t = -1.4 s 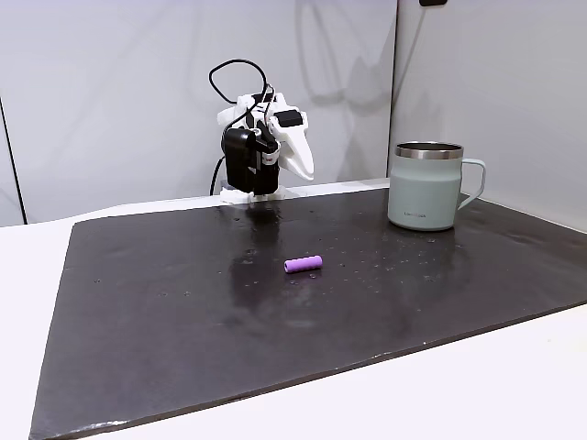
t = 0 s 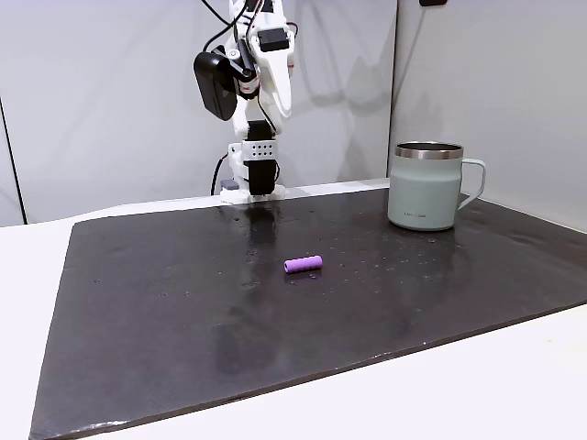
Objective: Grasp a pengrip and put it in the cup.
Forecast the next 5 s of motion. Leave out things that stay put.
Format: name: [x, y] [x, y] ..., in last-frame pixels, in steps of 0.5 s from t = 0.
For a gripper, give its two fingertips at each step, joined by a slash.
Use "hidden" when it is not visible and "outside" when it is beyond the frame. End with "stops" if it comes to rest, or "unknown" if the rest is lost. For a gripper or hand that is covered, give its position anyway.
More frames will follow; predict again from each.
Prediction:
purple pen grip: [303, 264] [303, 264] [303, 264] [302, 263] [301, 263] [298, 260] [291, 219] [303, 130] [358, 97] [407, 104] hidden
white robot gripper: [289, 114]/[285, 116] [278, 138]/[275, 138] [284, 178]/[281, 175] [295, 214]/[289, 207] [306, 250]/[296, 239] [308, 267]/[300, 256] [300, 222]/[296, 217] [312, 133]/[308, 130] [366, 98]/[358, 97] [420, 101]/[404, 103] [450, 90]/[415, 103]

